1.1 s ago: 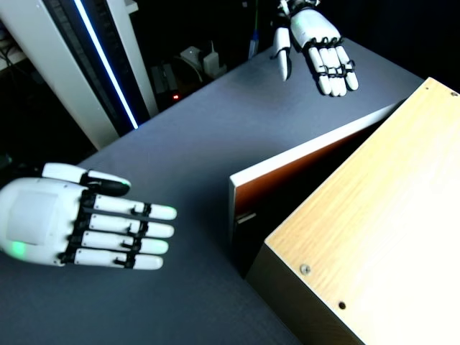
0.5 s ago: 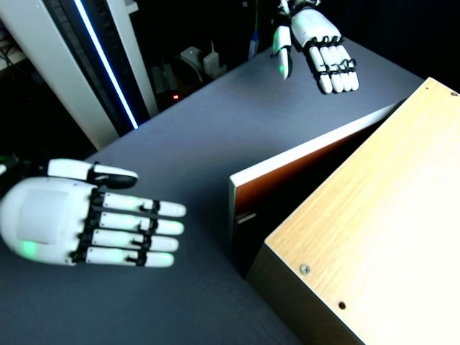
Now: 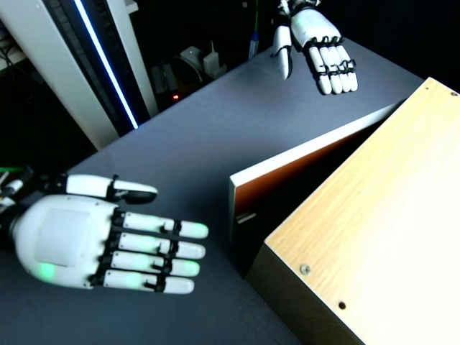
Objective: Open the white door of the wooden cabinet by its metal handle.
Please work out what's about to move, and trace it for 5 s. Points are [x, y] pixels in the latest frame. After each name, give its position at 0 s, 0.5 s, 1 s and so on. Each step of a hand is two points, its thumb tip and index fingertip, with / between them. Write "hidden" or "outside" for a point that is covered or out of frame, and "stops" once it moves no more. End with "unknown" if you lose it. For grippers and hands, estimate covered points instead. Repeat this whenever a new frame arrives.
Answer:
white cabinet door with brown inner face: [300, 175] [300, 175] [298, 168] [297, 160] [296, 151] [295, 141] [295, 131] [298, 119] [305, 110] [310, 106] [315, 102]
left robot hand: [157, 193]/[208, 231] [185, 198]/[237, 240] [190, 183]/[245, 218] [194, 167]/[251, 195] [187, 148]/[245, 169] [181, 130]/[240, 144] [178, 111]/[237, 118] [186, 94]/[244, 96] [194, 84]/[251, 78] [202, 71]/[258, 60] [210, 59]/[264, 43]
right robot hand: [285, 79]/[327, 94] [283, 80]/[325, 96] [284, 80]/[325, 96] [284, 80]/[325, 95] [285, 79]/[327, 93] [287, 79]/[329, 91] [286, 77]/[331, 88] [283, 74]/[333, 85] [287, 75]/[334, 82] [290, 75]/[335, 81] [293, 74]/[337, 79]

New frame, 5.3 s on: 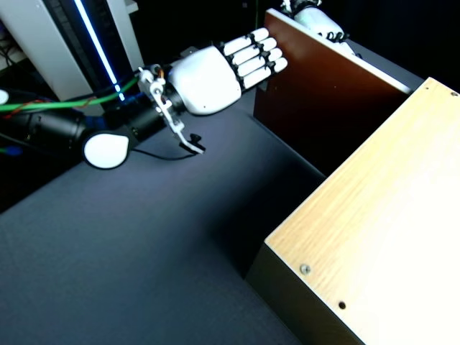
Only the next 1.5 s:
left robot hand: [214, 52]/[268, 32] [214, 52]/[270, 34] [195, 109]/[254, 114] [148, 128]/[200, 145]
right robot hand: [295, 73]/[338, 78] [295, 73]/[339, 78] [295, 70]/[338, 74] [301, 52]/[347, 60]

